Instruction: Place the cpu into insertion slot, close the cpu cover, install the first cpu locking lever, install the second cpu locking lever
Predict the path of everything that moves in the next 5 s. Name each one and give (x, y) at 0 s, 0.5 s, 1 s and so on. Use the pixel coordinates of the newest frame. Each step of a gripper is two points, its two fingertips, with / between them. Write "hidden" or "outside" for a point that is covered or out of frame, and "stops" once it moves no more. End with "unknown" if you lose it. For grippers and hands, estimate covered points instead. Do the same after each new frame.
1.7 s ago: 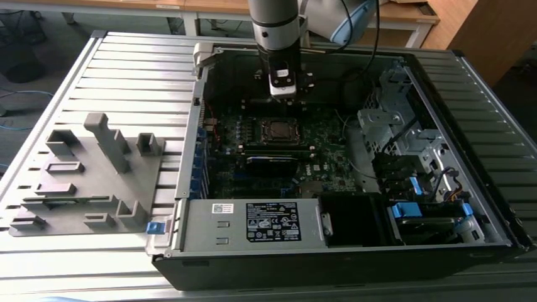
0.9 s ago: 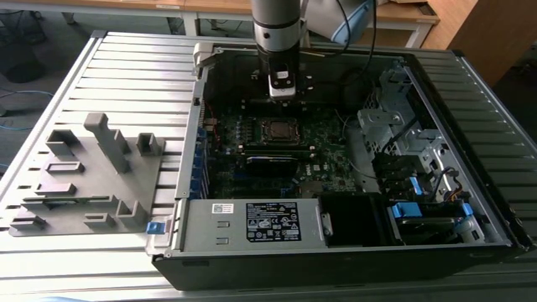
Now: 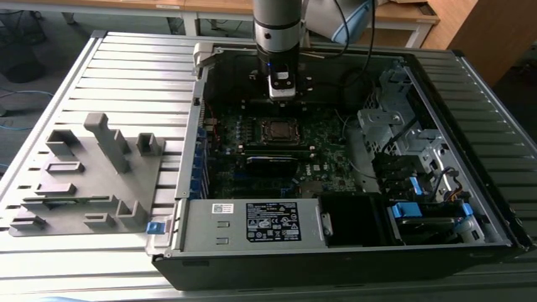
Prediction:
gripper: (281, 109)/(280, 109) (281, 109)/(281, 109) (282, 109)/(282, 109) (283, 109)/(283, 109) (283, 109)/(283, 109) (283, 109)/(283, 109) (282, 111)/(282, 111) (282, 114)/(281, 114) (282, 115)/(282, 115) (282, 117)/(282, 117) (282, 120)/(282, 120)

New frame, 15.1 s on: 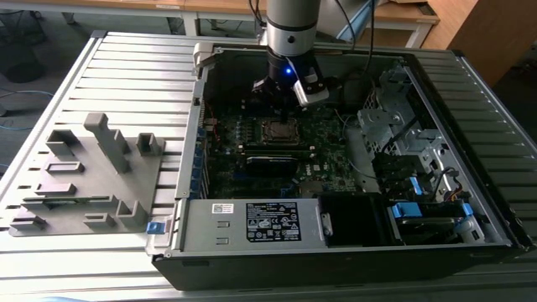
gripper: (286, 119)/(286, 119) (286, 118)/(286, 118) (286, 120)/(286, 120) (287, 123)/(287, 123) (287, 126)/(287, 126) (288, 128)/(287, 128) (286, 130)/(286, 130) (283, 132)/(282, 131) (279, 133)/(279, 133) (276, 134)/(276, 134) (274, 137)/(274, 137)

